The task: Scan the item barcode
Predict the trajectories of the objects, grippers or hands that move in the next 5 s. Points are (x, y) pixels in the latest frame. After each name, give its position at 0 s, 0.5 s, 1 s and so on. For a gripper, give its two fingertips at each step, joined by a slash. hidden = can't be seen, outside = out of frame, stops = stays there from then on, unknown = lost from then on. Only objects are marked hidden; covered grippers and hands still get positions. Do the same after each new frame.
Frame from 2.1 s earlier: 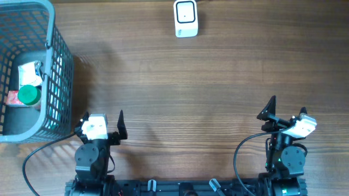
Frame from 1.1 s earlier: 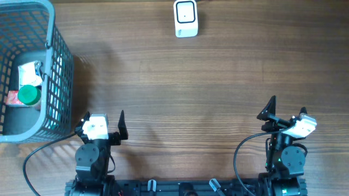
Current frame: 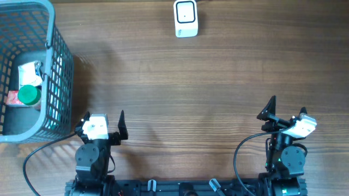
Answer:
green-lidded jar: (31, 97) (31, 97) (31, 97) hidden (31, 97) (31, 97) (31, 97) (31, 97) (81, 33) (164, 69) (190, 88)
robot's left gripper: (91, 112)/(120, 112) (90, 111)/(120, 111) (101, 97)/(133, 109) (102, 61)/(133, 62) (6, 85)/(15, 53) (24, 108)/(30, 82) (34, 106)/(40, 83) (35, 100)/(40, 85) (52, 30)/(60, 11) (165, 73)/(180, 65) (193, 103)/(204, 82)

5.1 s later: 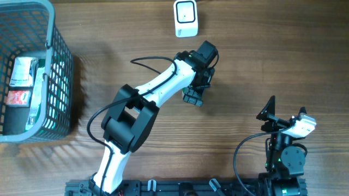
small red packet: (19, 98) (19, 98) (19, 98) hidden hidden hidden hidden (176, 44) (195, 64) (226, 96) (218, 97)
robot's left gripper: (199, 102)/(209, 80) (203, 59)/(222, 32) (1, 81)/(9, 39) (2, 101)/outside (25, 110)/(29, 86) (28, 102)/(29, 96) (14, 79)/(14, 77) (121, 39)/(124, 38) (217, 88)/(221, 90) (218, 102)/(223, 105) (215, 62)/(242, 75)

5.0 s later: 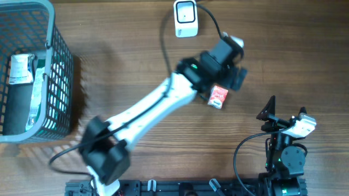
flat green and white 3M package: (44, 94) hidden (44, 94) (45, 94) (46, 93) (47, 92) (43, 81) (35, 51) (56, 34) (108, 42) (136, 56)
white packet: (22, 69) (22, 69) (22, 69) (24, 68) (27, 68) (30, 68) (31, 68) (31, 69) (31, 69) hidden hidden
robot's left gripper: (215, 62)/(242, 75) (57, 37)/(87, 13) (1, 84)/(7, 52) (33, 96)/(42, 69) (38, 95)/(61, 77) (55, 101)/(71, 88) (58, 91)/(58, 91) (38, 43)/(38, 43) (45, 11)/(45, 11) (107, 39)/(107, 39) (139, 71)/(139, 71)

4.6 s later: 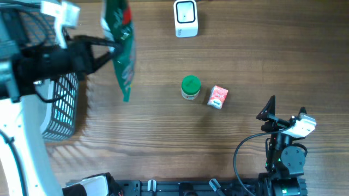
flat green and white 3M package: (120, 45) (139, 59) (159, 73) (169, 82) (165, 85) (161, 87) stops
robot's left gripper: (121, 46)/(121, 46) (141, 76)/(141, 76) (166, 85)/(166, 85) (171, 88)/(171, 88) (179, 74)/(180, 75) (180, 58)/(185, 71) (89, 16)/(98, 24) (11, 6)/outside outside (38, 106)/(43, 79) (59, 114)/(67, 90)

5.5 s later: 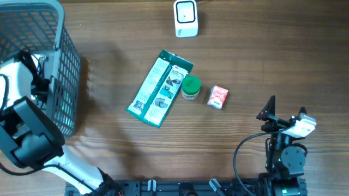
teal wipes pack: (62, 102) (21, 60) (127, 74) (180, 102) (195, 108) stops
robot's left gripper: (61, 107)/(63, 102) (8, 55)/(9, 46) (133, 53)/(134, 52) (181, 91)/(183, 91) (177, 94)/(205, 89) (44, 57)/(67, 24) outside outside/(27, 41) (15, 54)/(44, 52) (19, 62)/(46, 60) (26, 68)/(50, 61)

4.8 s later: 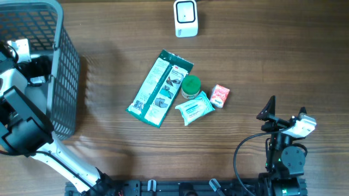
white packet: (34, 70) (35, 70) (36, 69) (38, 72) (39, 73) (39, 73) (39, 73) (39, 75) (55, 53) (162, 39) (229, 68)
robot's left gripper: (25, 65)/(49, 62) (25, 66)/(48, 57) (30, 64)/(45, 59) (26, 62)/(40, 58) outside/(18, 34) (19, 62)/(45, 55) (30, 70)/(53, 63) (36, 70)/(48, 66) outside/(14, 24) (157, 16)/(169, 21) (239, 56)/(248, 62)

